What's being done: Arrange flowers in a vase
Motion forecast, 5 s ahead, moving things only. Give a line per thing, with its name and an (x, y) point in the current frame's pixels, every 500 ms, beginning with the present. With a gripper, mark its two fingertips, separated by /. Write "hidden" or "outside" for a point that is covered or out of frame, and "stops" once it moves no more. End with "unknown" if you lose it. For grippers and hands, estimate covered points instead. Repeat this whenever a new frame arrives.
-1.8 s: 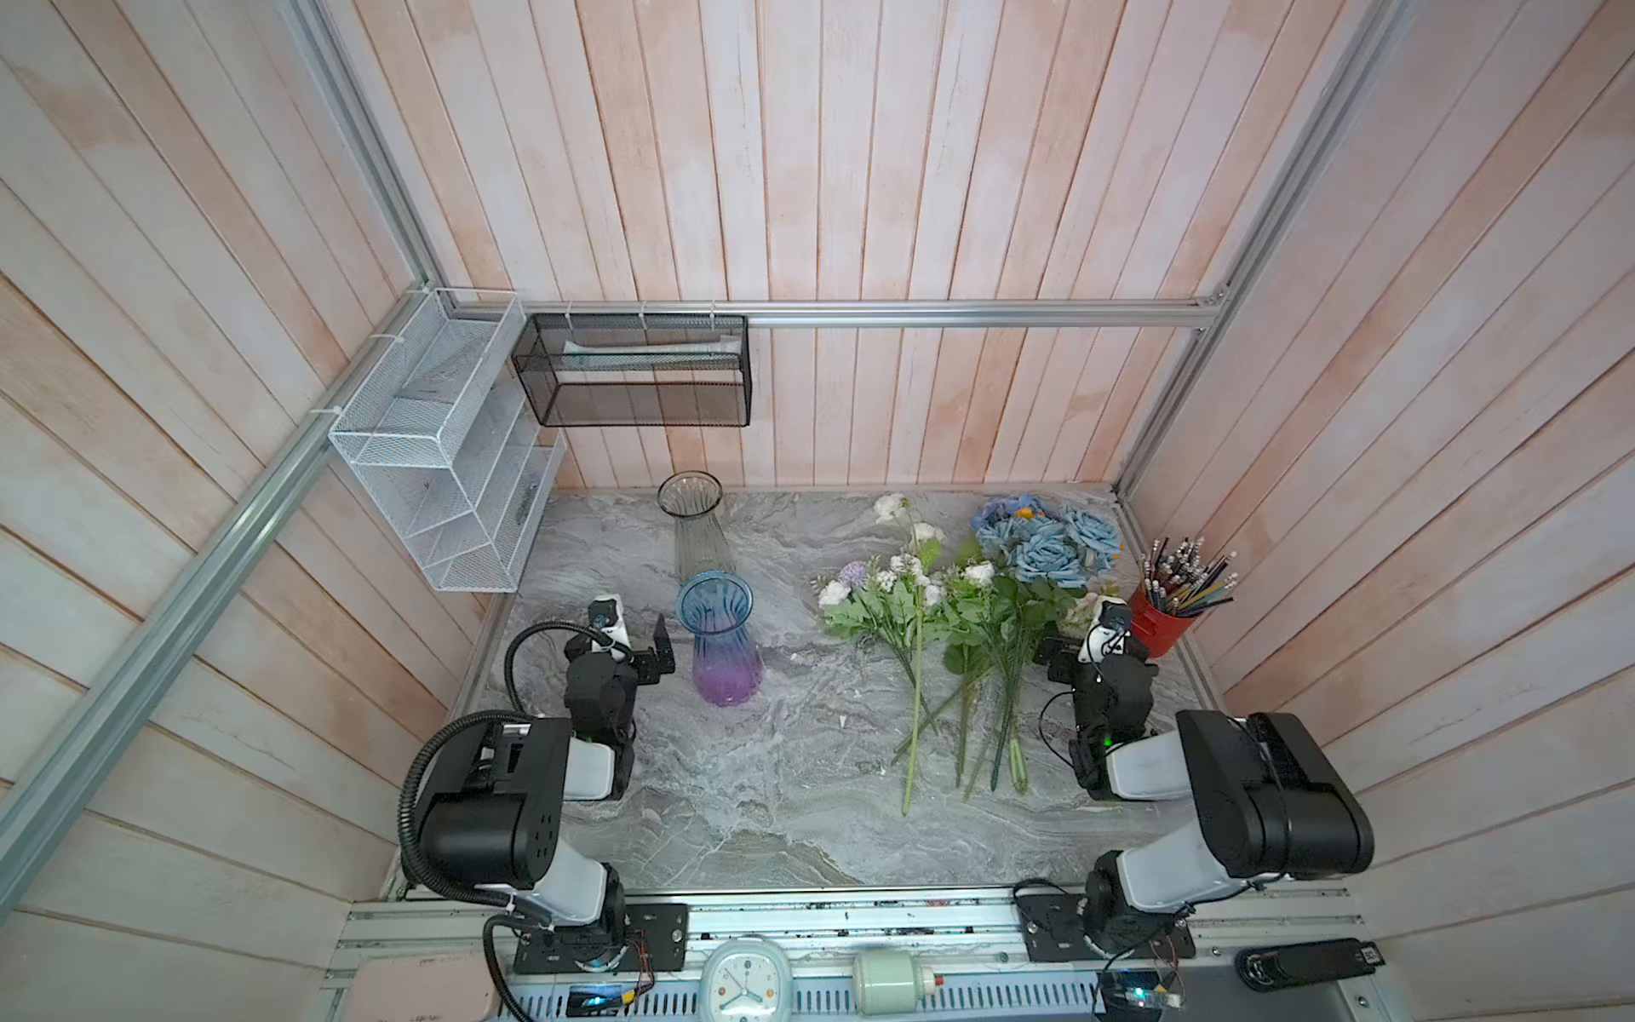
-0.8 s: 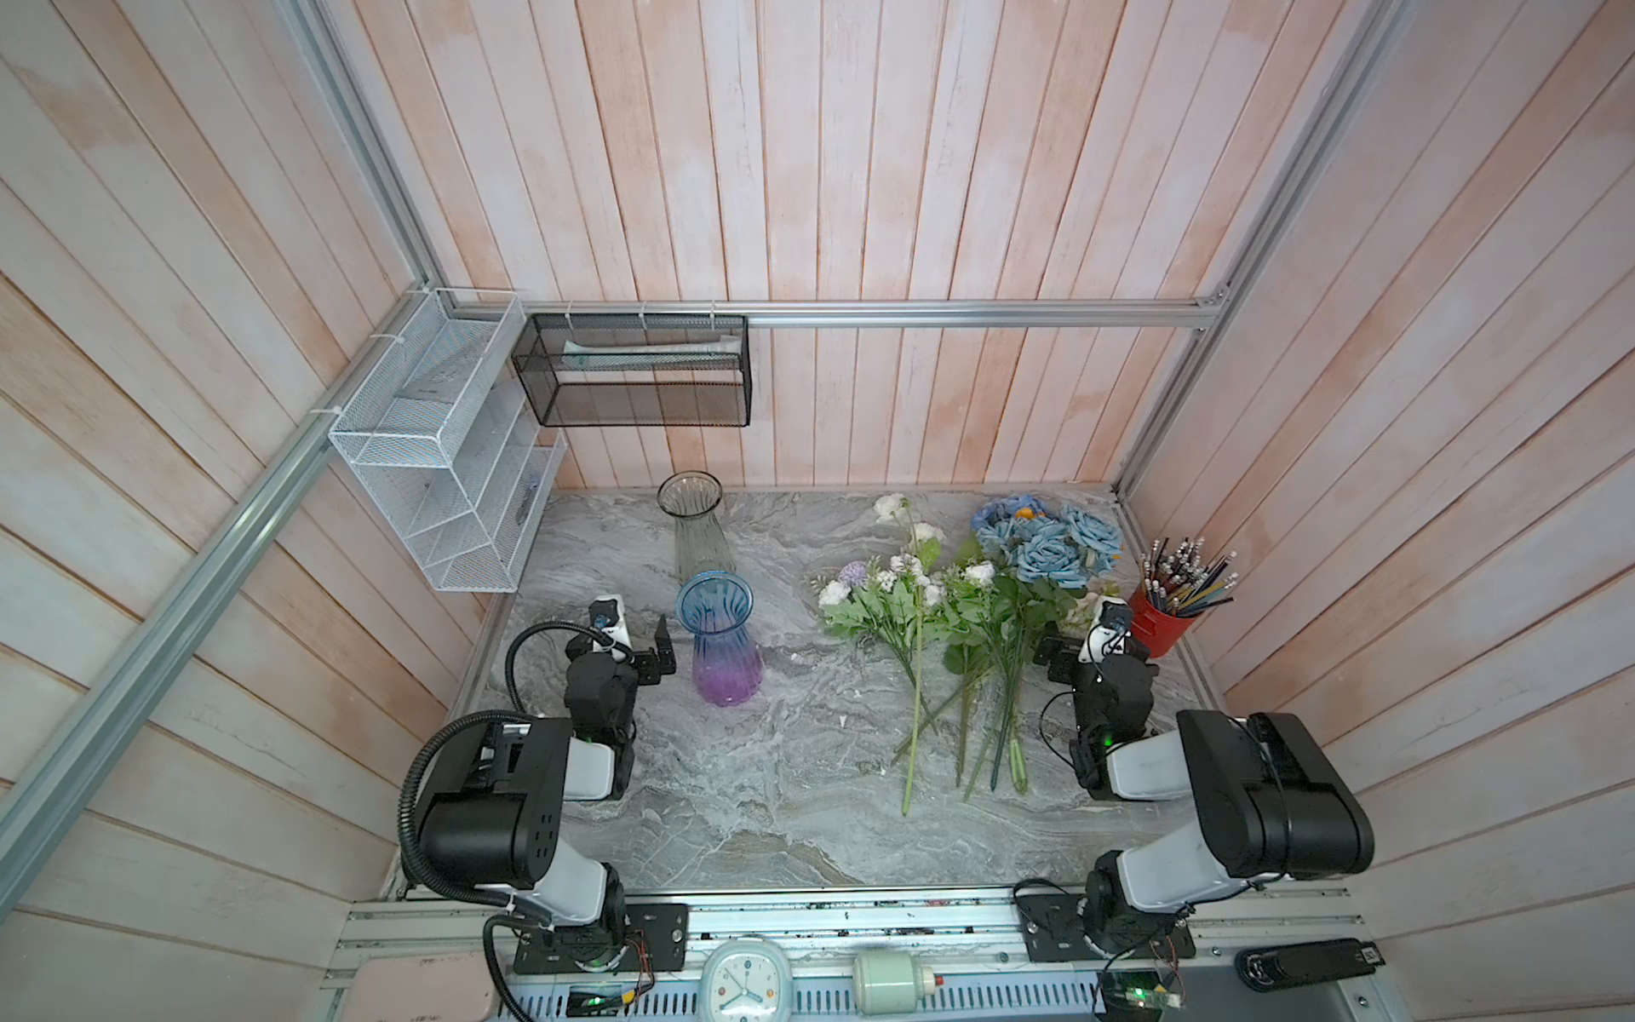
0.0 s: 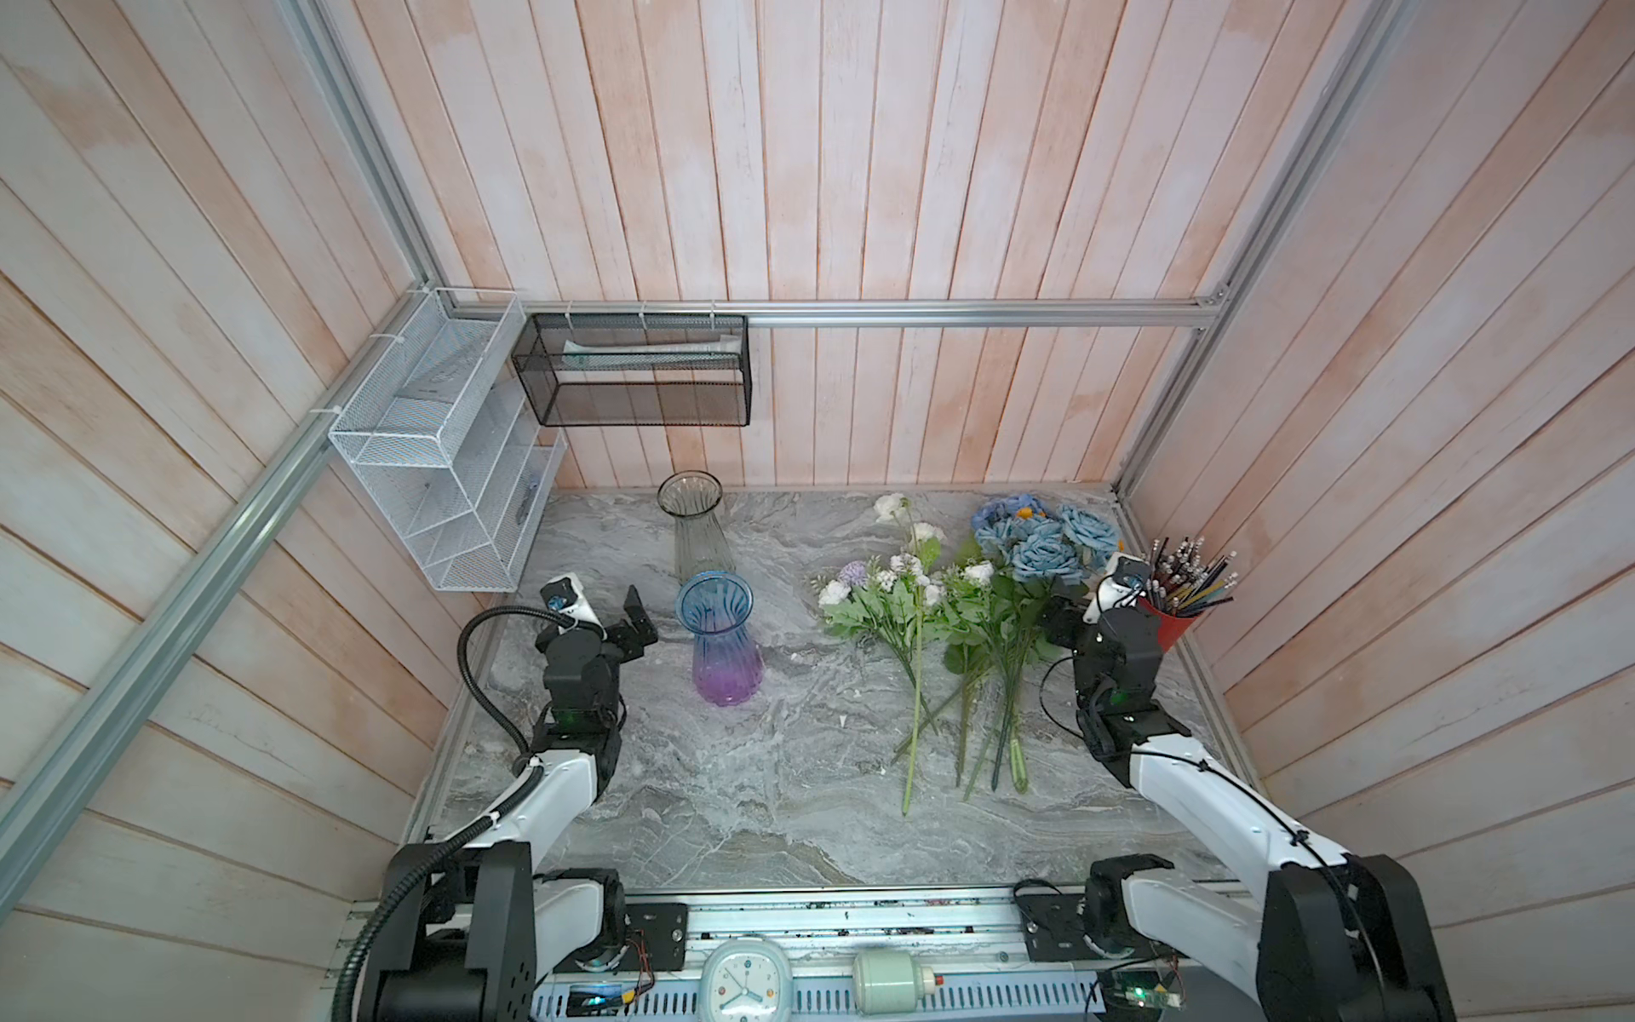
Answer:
blue and purple glass vase: (723, 641) (723, 641) (723, 641) (723, 641) (723, 641) (723, 641) (729, 643) (754, 650) (784, 654) stops
long-stemmed white flower: (912, 631) (912, 631) (912, 631) (914, 630) (930, 593) (956, 518) (972, 444) (973, 344) (902, 267) (768, 329) (710, 452)
robot's left gripper: (571, 611)/(633, 590) (598, 622)/(650, 596) (624, 640)/(670, 613) (626, 650)/(671, 622) (625, 649)/(671, 621) (625, 625)/(669, 595) (655, 628)/(691, 597) (694, 644)/(730, 615) (717, 648)/(756, 622) (674, 657)/(716, 629) (670, 658)/(712, 630)
robot's right gripper: (1059, 578)/(1118, 594) (952, 564)/(992, 569) (914, 639)/(939, 646) (917, 646)/(923, 649) (923, 639)/(924, 640) (960, 562)/(961, 563) (969, 522)/(970, 522) (973, 463)/(975, 463) (900, 420)/(901, 420) (791, 457)/(792, 456) (744, 581)/(745, 579)

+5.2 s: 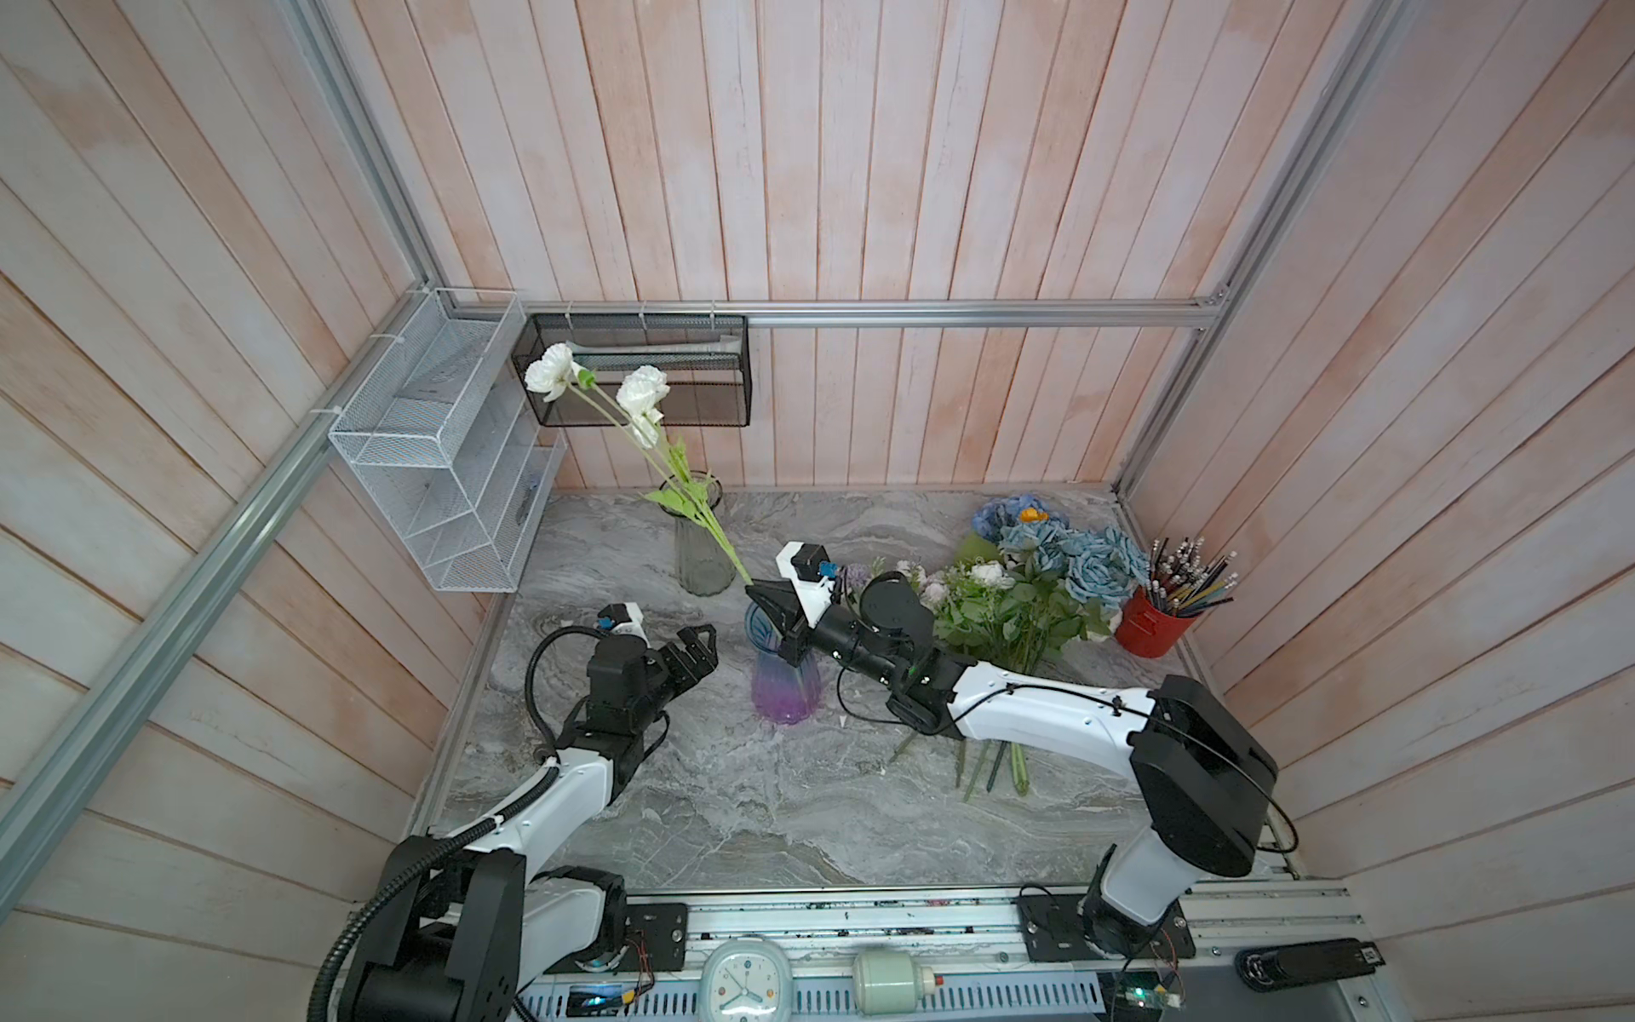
long-stemmed white flower: (687, 501) (697, 516) (664, 547) (684, 519) stops
blue rose bouquet: (1060, 611) (1060, 611) (1060, 611) (1060, 611) (1060, 611) (1060, 611) (1060, 611) (1067, 596) (1083, 560) (1109, 460) (1030, 312)
robot's right gripper: (746, 588)/(747, 587) (759, 606)/(774, 591) (786, 619)/(812, 595) (880, 586)/(910, 579) (1016, 620)/(1045, 631) (1031, 648)/(1051, 660) (1020, 652)/(1037, 662) (1026, 660)/(1026, 660) (1042, 613)/(1043, 614) (1056, 526)/(1057, 526) (959, 414)/(959, 414)

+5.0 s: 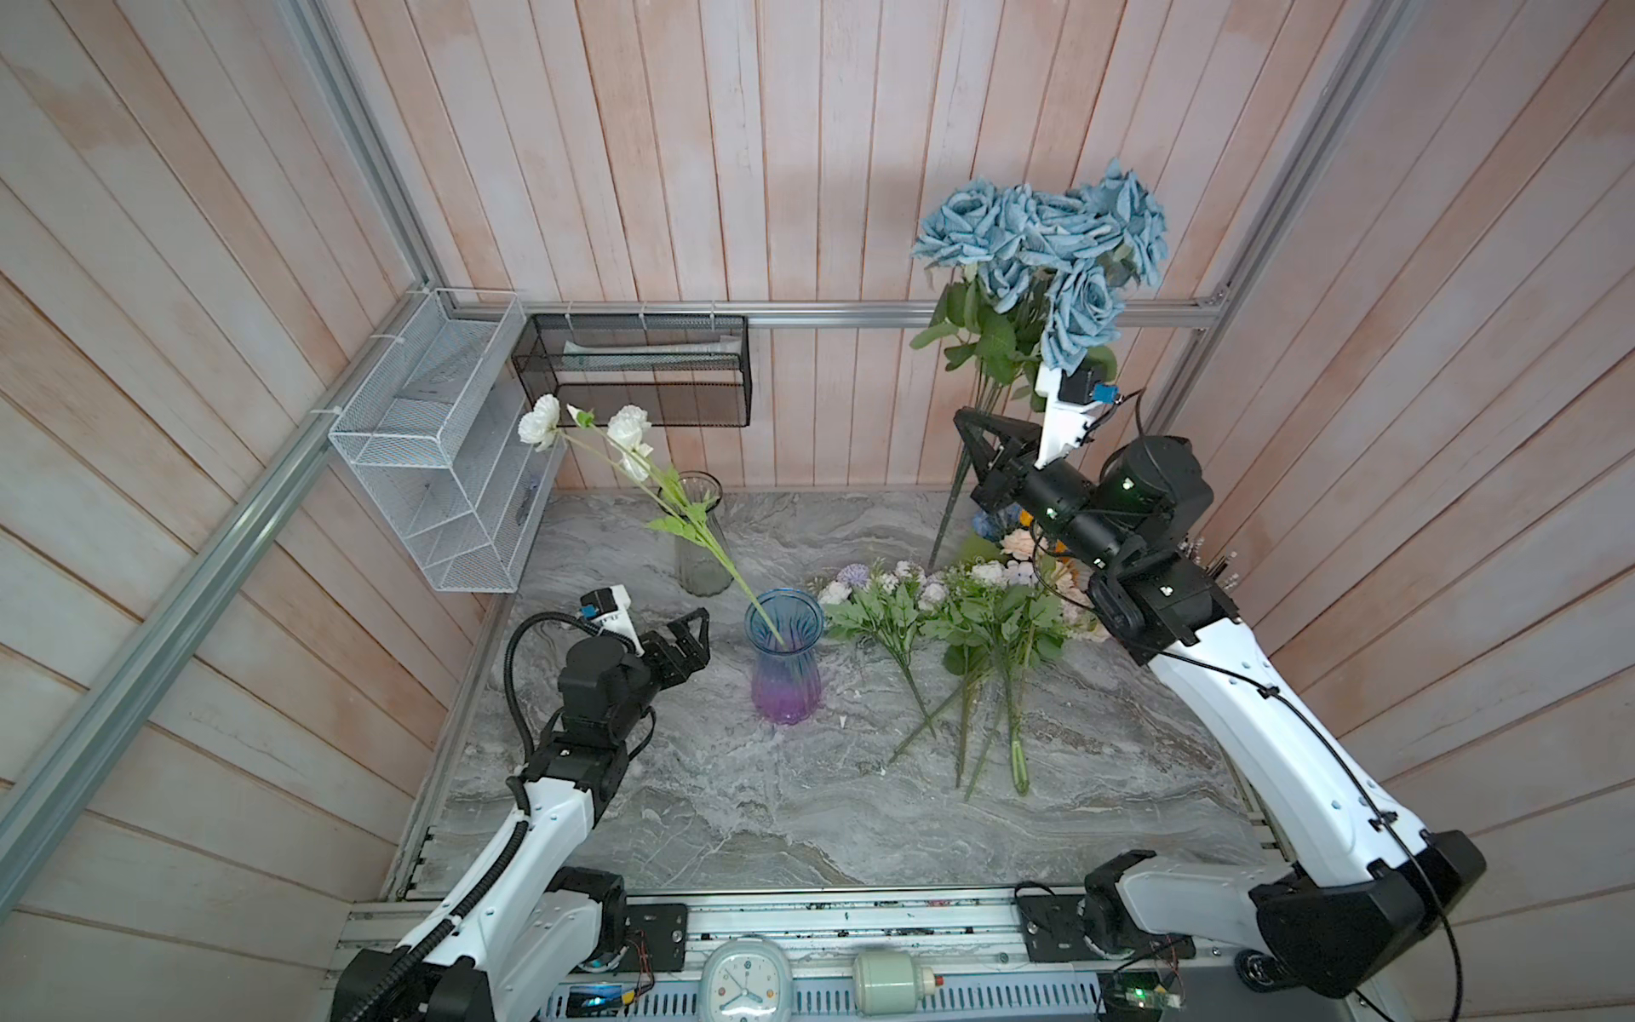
long-stemmed white flower: (680, 521) (680, 521) (680, 521) (680, 521) (680, 521) (663, 540) (649, 558) stops
blue rose bouquet: (1030, 312) (930, 304) (810, 424) (794, 493) (782, 511) (772, 529) stops
robot's left gripper: (657, 633)/(706, 613) (662, 639)/(709, 620) (684, 683)/(730, 678) (736, 691)/(781, 715) (737, 657)/(789, 684) (744, 634)/(797, 659) (759, 641)/(809, 667) (760, 636)/(809, 659) (763, 634)/(813, 657) stops
robot's right gripper: (959, 414)/(959, 413) (857, 411)/(858, 410) (781, 515)/(781, 515) (778, 558)/(778, 558) (772, 579)/(777, 575) (772, 593)/(787, 581) (806, 598)/(828, 579) (911, 619)/(936, 614) (899, 651)/(921, 649) (890, 658)/(909, 657) (889, 662)/(904, 661)

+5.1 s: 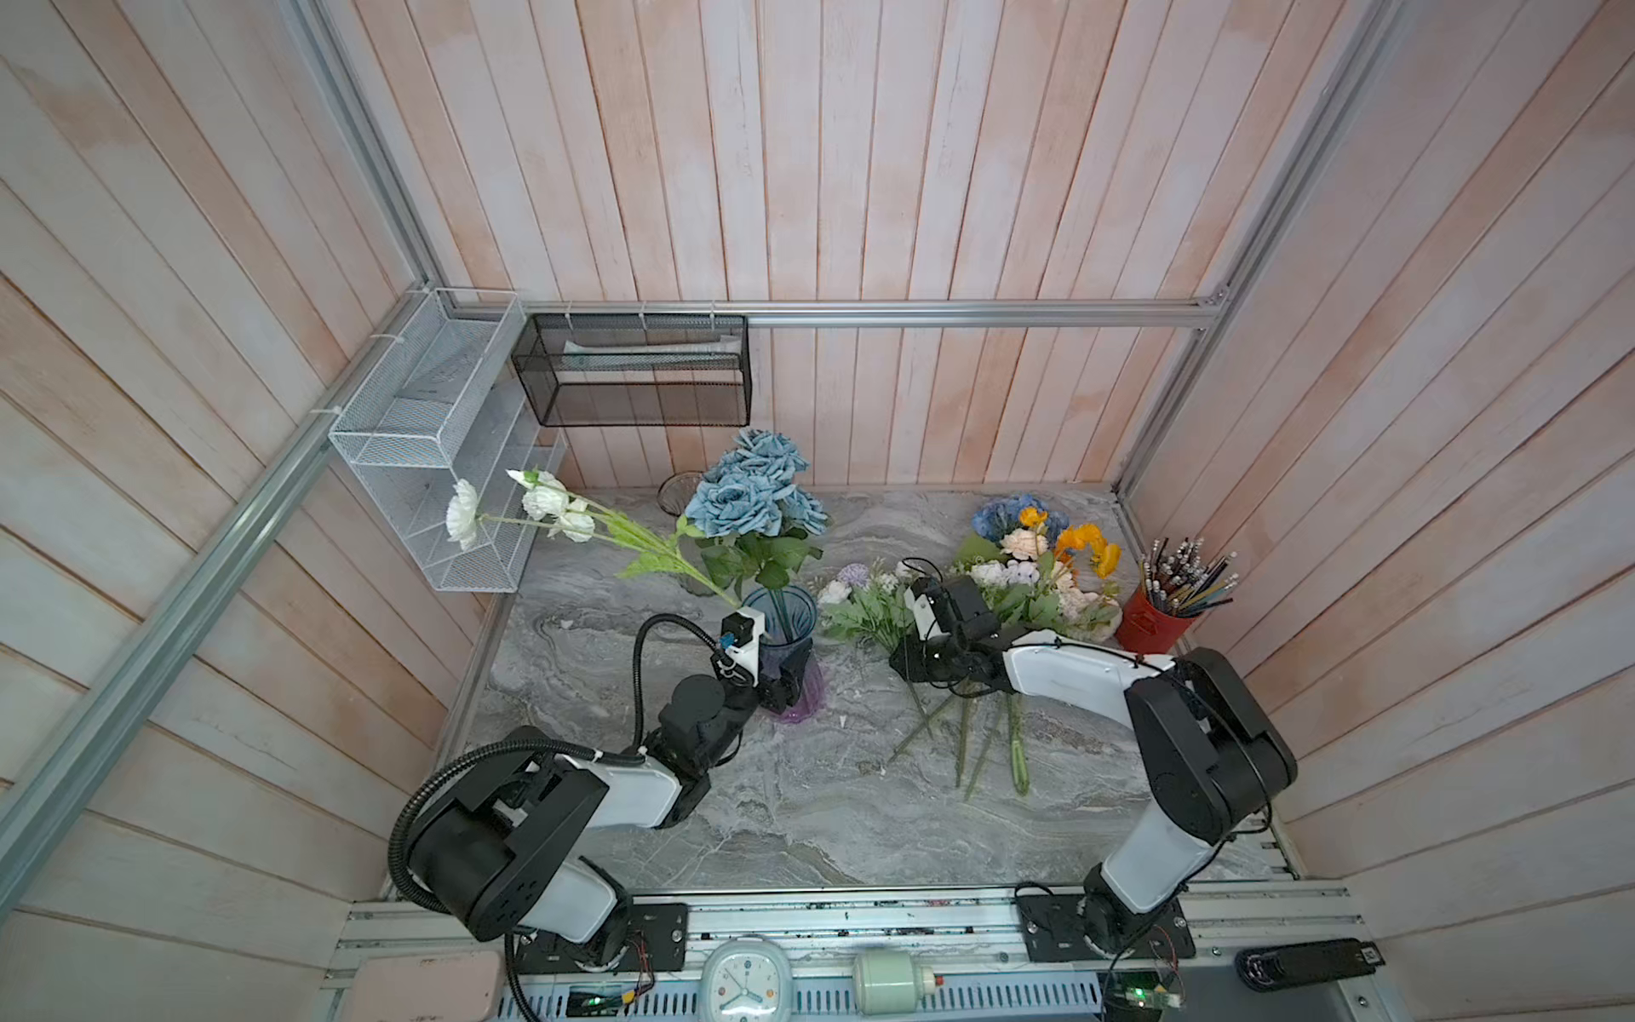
long-stemmed white flower: (641, 557) (659, 539) (666, 532) stops
pastel pink and lilac bouquet: (886, 618) (890, 614) (914, 559) (938, 548) (946, 593) (927, 630) (901, 660) (899, 664) (898, 663) (898, 659) (909, 634)
robot's right gripper: (890, 662)/(903, 661) (895, 658)/(896, 658) (921, 594)/(922, 594) (956, 584)/(958, 585) (965, 622)/(966, 622) (950, 663)/(959, 665) (933, 640)/(954, 641) (926, 703)/(960, 693) (927, 714)/(958, 699) (918, 700)/(935, 687) (926, 690)/(927, 688)

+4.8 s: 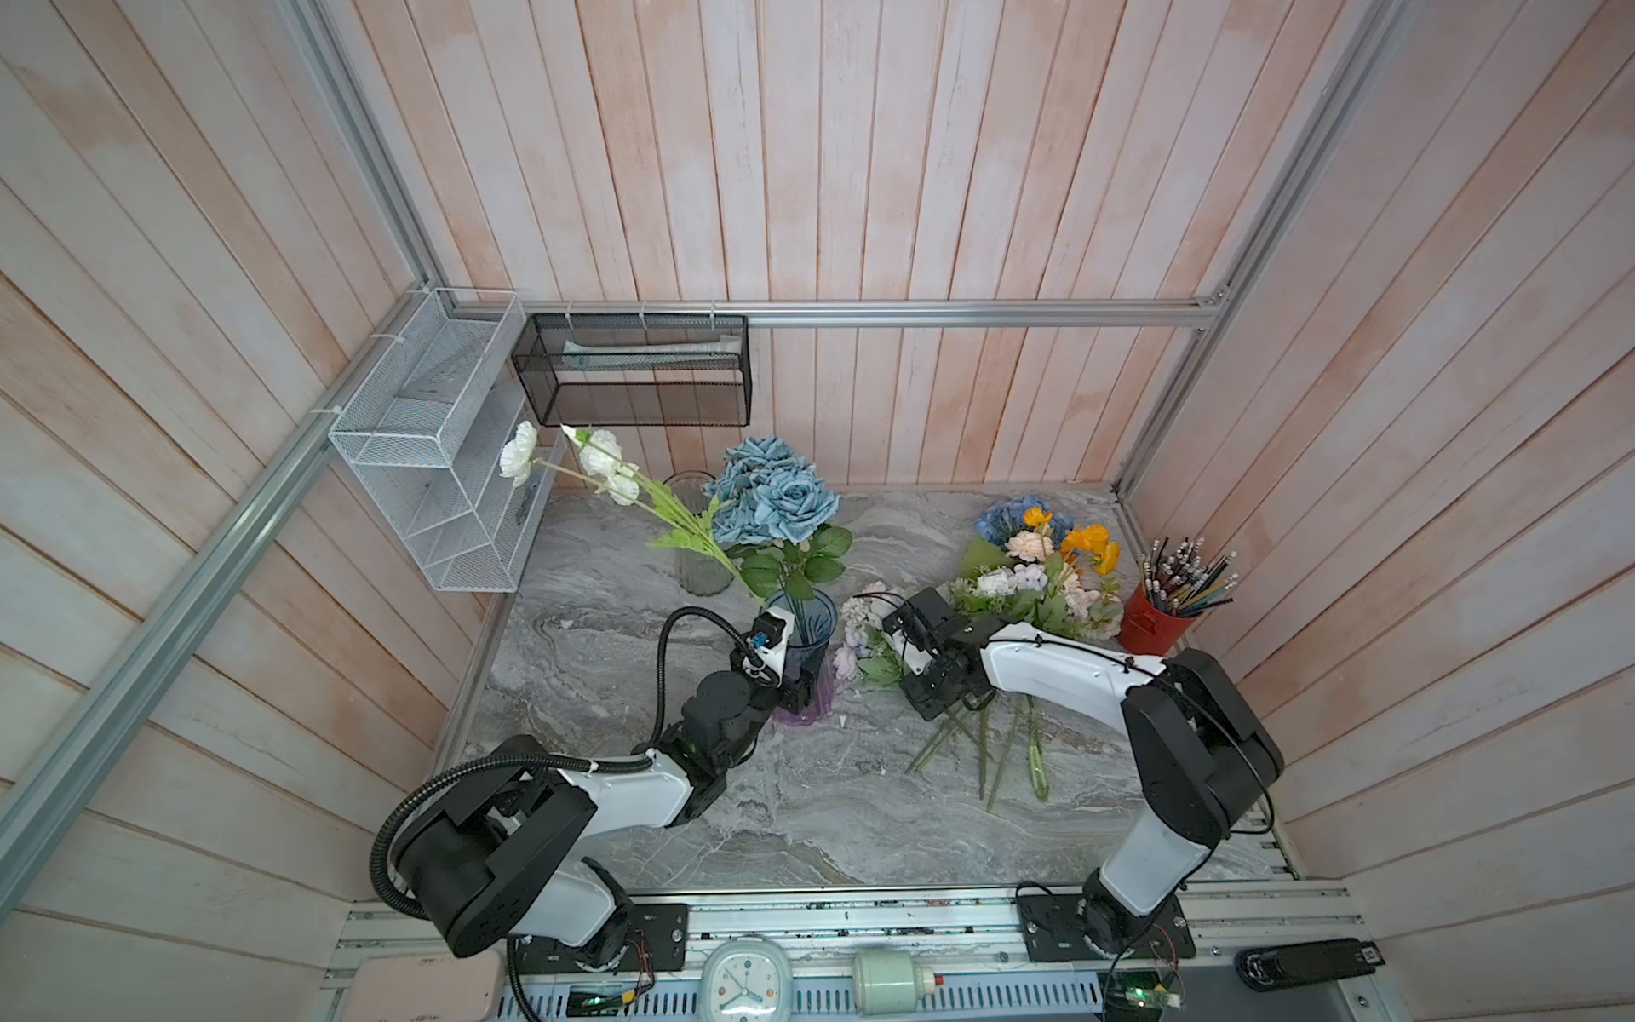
pastel pink and lilac bouquet: (899, 654) (928, 594) (938, 541) (948, 488) (903, 521) (861, 552) (859, 556) (856, 565) (852, 579) (846, 591) (843, 595)
robot's right gripper: (924, 695)/(927, 693) (945, 649)/(948, 648) (1007, 515)/(1008, 515) (888, 549)/(889, 547) (852, 578)/(854, 575) (821, 592)/(822, 589) (824, 593)/(825, 591) (822, 606)/(832, 595) (837, 633)/(852, 615) (884, 663)/(902, 650) (1000, 588)/(1025, 590)

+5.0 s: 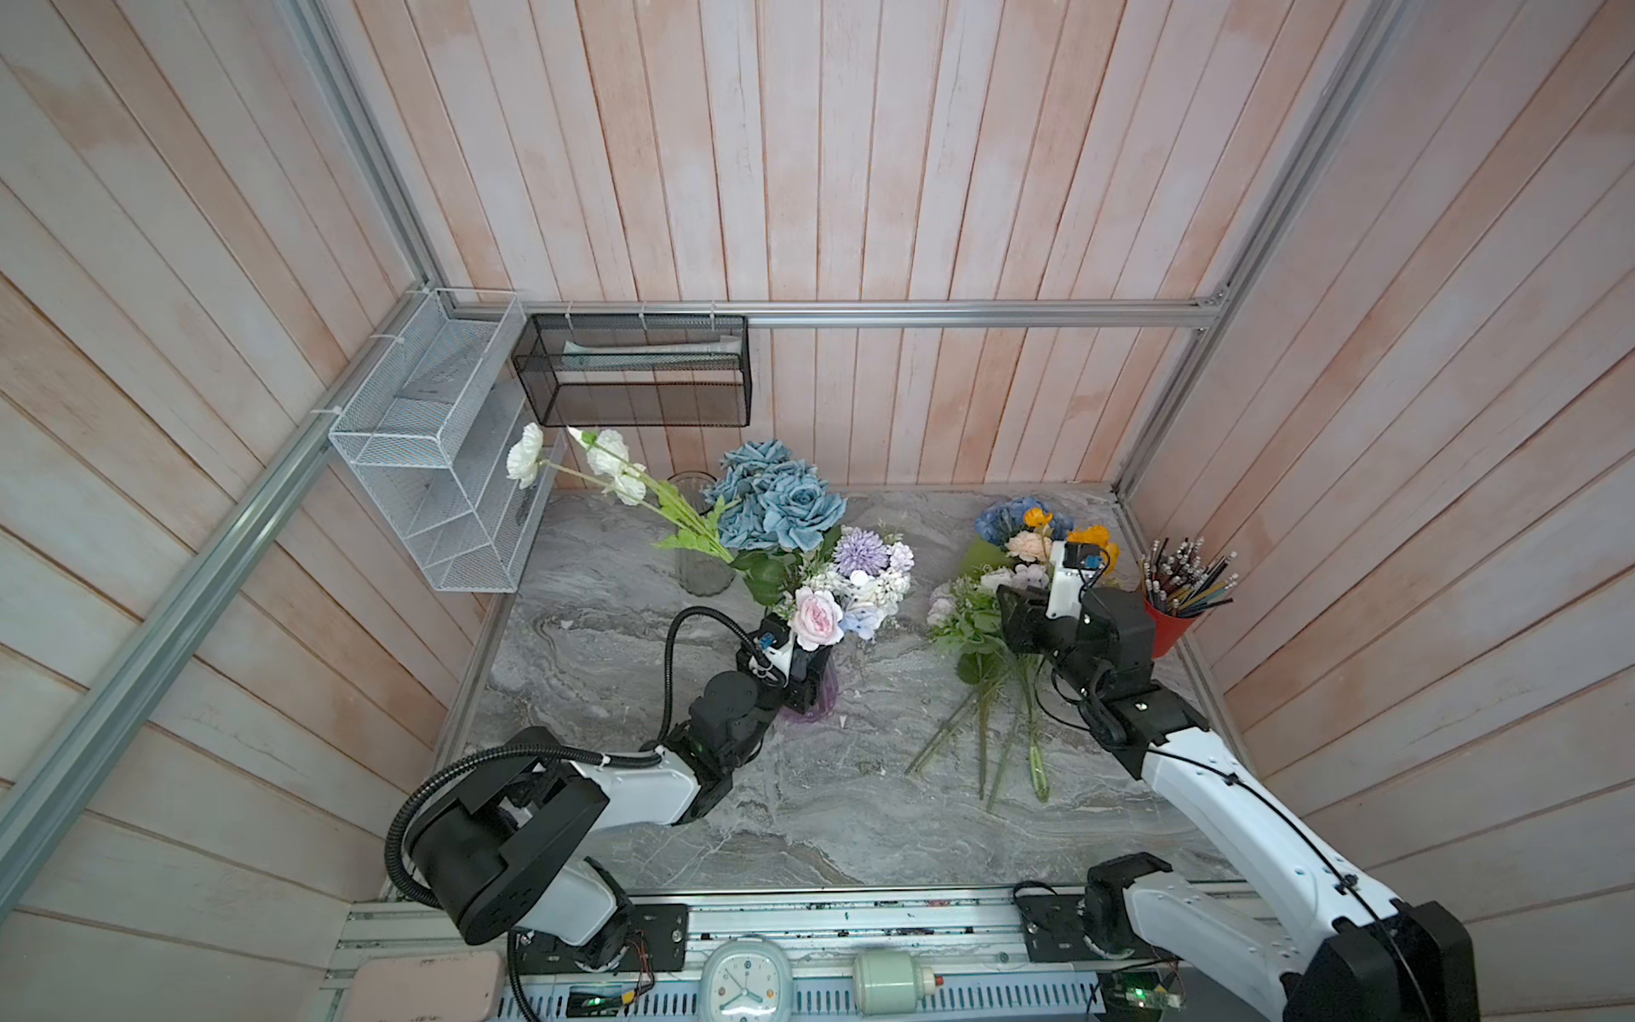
yellow-orange poppy stem: (1045, 629) (1045, 629) (1045, 629) (1045, 629) (1054, 630) (1088, 572) (1125, 479) (1031, 467) (906, 475) (833, 486) (838, 498)
robot's right gripper: (1000, 588)/(1025, 590) (1085, 557)/(1107, 565) (1042, 650)/(1055, 657) (1036, 661)/(1045, 666) (1038, 659)/(1041, 661) (1056, 625)/(1057, 626) (1084, 548)/(1085, 549) (941, 535)/(941, 534) (841, 607)/(841, 606) (825, 606)/(825, 604) (824, 606)/(825, 604)

